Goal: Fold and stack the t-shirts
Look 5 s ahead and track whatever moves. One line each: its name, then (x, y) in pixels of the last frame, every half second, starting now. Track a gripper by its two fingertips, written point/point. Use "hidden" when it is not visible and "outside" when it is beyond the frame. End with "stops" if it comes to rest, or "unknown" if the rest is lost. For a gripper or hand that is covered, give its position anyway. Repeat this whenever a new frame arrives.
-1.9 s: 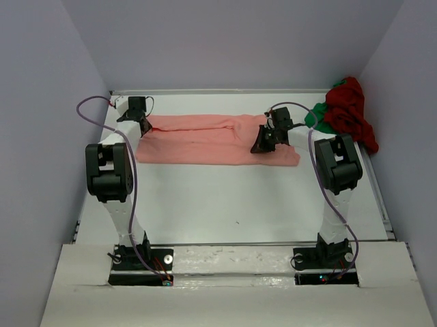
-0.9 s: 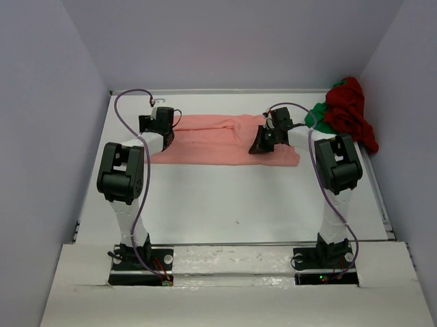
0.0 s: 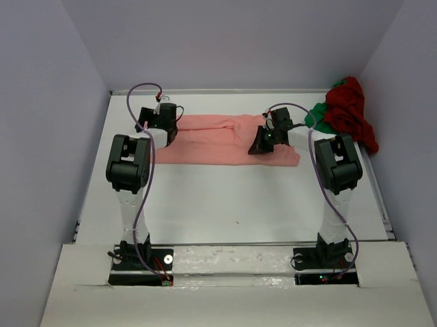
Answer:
robot's left gripper: (135, 126)/(151, 129) (138, 123)/(154, 127) (130, 124)/(144, 128) (111, 130)/(124, 132) (133, 120)/(148, 123) (136, 127)/(151, 132) (136, 125)/(150, 129) (136, 124)/(144, 126) (137, 128)/(137, 128) (128, 119)/(128, 119) (159, 118)/(159, 118)

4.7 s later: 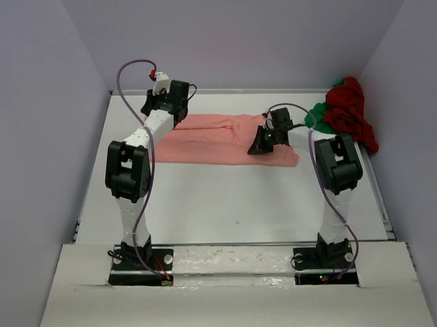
pink t-shirt: (217, 140) (217, 140) (217, 140) (217, 140) (217, 139) (216, 139) (216, 139) (216, 139) (219, 151) (226, 162) (231, 172)
robot's left gripper: (141, 111)/(141, 111) (160, 127)/(160, 127) (158, 118)/(158, 118) (160, 120)/(160, 120) (159, 127)/(159, 127) (158, 129)/(158, 129) (157, 136)/(157, 136) (161, 148)/(161, 148) (173, 171)/(173, 171) (197, 193)/(197, 193) (201, 205)/(202, 206)
robot's right gripper: (248, 152)/(248, 152) (250, 152)/(250, 152) (252, 152)/(252, 152) (255, 154)/(255, 154) (256, 150)/(256, 150) (256, 140)/(256, 140) (255, 137)/(255, 137) (255, 128)/(255, 128) (255, 123)/(255, 123) (248, 125)/(248, 125) (242, 127)/(242, 127)

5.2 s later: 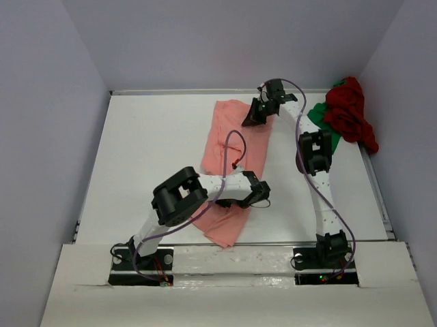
pink t-shirt: (231, 172) (231, 172) (231, 172) (231, 172) (231, 172) (231, 169) (235, 163) stops
robot's left gripper: (204, 198)/(206, 199) (189, 151)/(199, 150) (187, 157)/(207, 155) (192, 171)/(213, 170) (197, 173)/(217, 172) (196, 182)/(215, 181) (206, 192)/(225, 191) (206, 195)/(226, 194) (188, 184)/(209, 181) (200, 173)/(221, 171) (203, 173)/(224, 173)
robot's right gripper: (242, 124)/(242, 124) (252, 89)/(267, 91) (262, 154)/(278, 159) (259, 155)/(273, 161) (253, 149)/(264, 156) (251, 141)/(259, 147) (248, 128)/(257, 134) (254, 132)/(269, 140) (255, 149)/(271, 154) (249, 161)/(260, 164) (246, 164)/(256, 167)

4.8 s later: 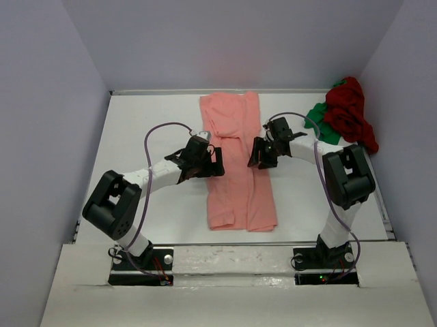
robot's left gripper: (203, 173)/(223, 172) (204, 173)/(224, 172) (204, 174)/(224, 174) (204, 175)/(224, 174) (195, 167)/(216, 167) (188, 198)/(208, 196) (189, 206)/(208, 201) (204, 216)/(222, 211) (210, 217)/(227, 213) (204, 224)/(221, 219) (209, 225)/(219, 222)
robot's right gripper: (248, 165)/(258, 167) (243, 167)/(250, 169) (242, 170)/(243, 170) (230, 169)/(243, 171) (234, 169)/(248, 171) (251, 190)/(265, 192) (258, 207)/(272, 211) (259, 214)/(271, 220) (259, 218)/(268, 223) (261, 219)/(268, 223) (264, 222)/(266, 223)

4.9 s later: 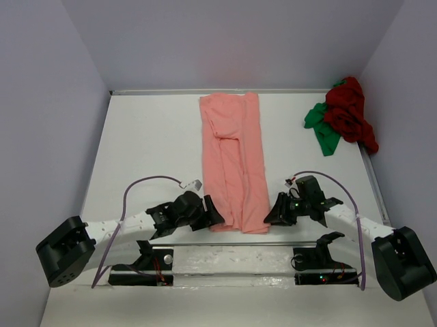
pink t-shirt: (234, 163) (234, 163) (234, 162) (234, 159) (233, 155) (233, 148) (231, 143) (230, 140) (229, 137) (229, 134) (228, 132)
robot's left gripper: (209, 224)/(222, 220) (212, 226)/(212, 226) (210, 222)/(210, 222) (213, 215)/(213, 215) (212, 207)/(212, 207) (208, 190)/(208, 190) (205, 179)/(205, 179) (203, 161)/(203, 161) (204, 152)/(204, 152) (201, 141)/(201, 141) (203, 133)/(203, 133)
robot's right gripper: (263, 220)/(267, 223) (266, 224)/(266, 224) (265, 219)/(265, 219) (264, 211)/(264, 211) (261, 202)/(261, 202) (257, 190)/(257, 190) (253, 175)/(253, 175) (251, 164)/(251, 164) (250, 146)/(250, 146) (253, 138)/(253, 138) (254, 129)/(254, 129)

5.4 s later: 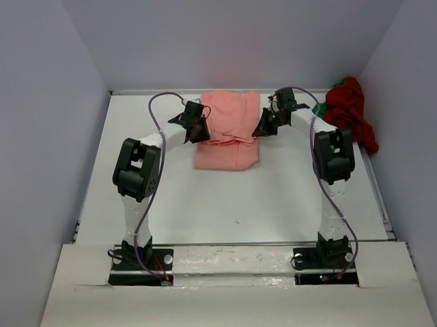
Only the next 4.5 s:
robot's left gripper: (202, 139)/(207, 138) (192, 140)/(206, 136) (190, 139)/(205, 135) (189, 139)/(204, 135) (203, 138)/(204, 138) (213, 152)/(213, 152) (218, 156)/(218, 156) (218, 156)/(218, 156) (215, 158)/(215, 158) (213, 159)/(213, 159)
robot's right gripper: (253, 135)/(253, 135) (255, 133)/(255, 133) (254, 123)/(255, 124) (251, 111)/(258, 116) (251, 125)/(251, 125) (238, 136)/(238, 136) (233, 148)/(233, 148) (230, 141)/(230, 141) (224, 115)/(224, 115) (233, 120)/(233, 120)

